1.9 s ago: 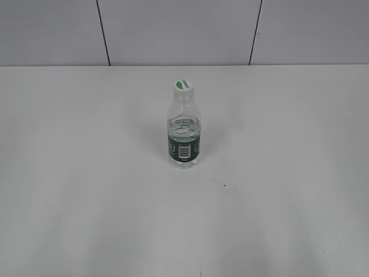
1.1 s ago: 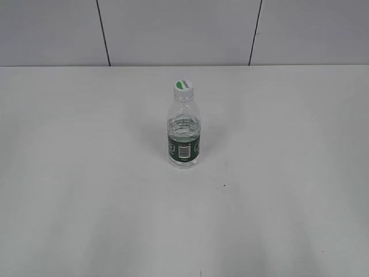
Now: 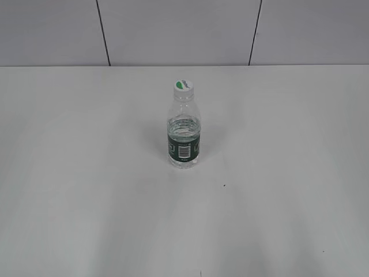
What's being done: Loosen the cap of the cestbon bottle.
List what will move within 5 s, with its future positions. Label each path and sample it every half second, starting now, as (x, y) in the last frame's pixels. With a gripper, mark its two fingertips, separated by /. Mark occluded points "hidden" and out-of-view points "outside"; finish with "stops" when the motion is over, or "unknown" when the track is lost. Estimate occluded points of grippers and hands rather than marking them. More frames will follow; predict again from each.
white bottle cap with green logo: (183, 88) (183, 88) (183, 88) (183, 88) (183, 88) (183, 88) (184, 88) (186, 87) (190, 88) stops
robot's left gripper: outside outside outside (32, 72)/(54, 79) (90, 97)/(100, 112) (142, 119)/(146, 137) (166, 118)/(172, 136) (175, 126)/(183, 142) (191, 129)/(199, 146) (197, 134)/(204, 149) (197, 134)/(204, 148)

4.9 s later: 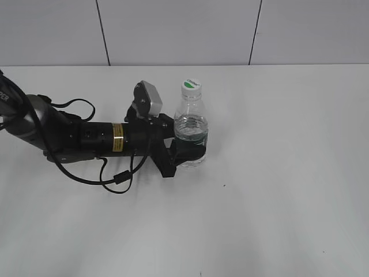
robot's left gripper: (197, 134)/(204, 148) (197, 134)/(204, 148) (197, 135)/(204, 149) (198, 135)/(205, 150) (199, 139)/(205, 154) (200, 141)/(205, 156) stops
robot's right gripper: outside (311, 63)/outside outside (359, 69)/outside (260, 58)/(281, 54) (194, 78)/(213, 71) (189, 89)/(208, 82) (187, 94)/(207, 86) (188, 99)/(202, 93) (194, 102)/(195, 89) (200, 97)/(187, 85)

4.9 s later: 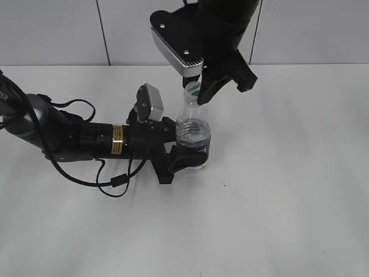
white bottle cap with green logo: (194, 92) (179, 66) (195, 55) (241, 66) (310, 106) (302, 127) (284, 136) (281, 135) (280, 137) stops
robot's left gripper: (200, 141)/(206, 157) (200, 141)/(205, 157) (200, 141)/(205, 157) (200, 141)/(206, 157) (201, 142)/(206, 158) (201, 142)/(206, 158) (201, 142)/(206, 158) (201, 142)/(206, 158) (201, 142)/(206, 158) (194, 138)/(199, 163) (160, 143)/(159, 167)
robot's right gripper: (201, 99)/(188, 86) (186, 74)/(174, 59) (193, 56)/(205, 48) (223, 65)/(238, 60) (302, 114)/(318, 110) (288, 128)/(302, 126) (277, 139)/(290, 137) (274, 137)/(288, 135) (268, 139)/(294, 135) (269, 143)/(296, 140) (271, 138)/(297, 134)

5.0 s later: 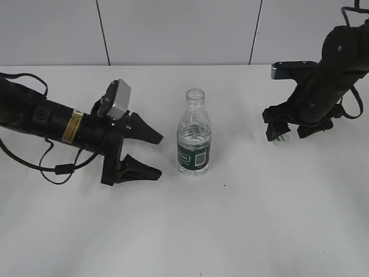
robot's left gripper: (163, 145)/(162, 170) (109, 63)/(119, 91) (6, 56)/(38, 71) (3, 122)/(34, 134) outside/(10, 143) outside outside outside outside stops
robot's right gripper: (271, 139)/(297, 135) (272, 124)/(299, 120) (281, 105)/(309, 100) (307, 112)/(338, 104) (348, 125)/outside outside outside outside outside outside outside

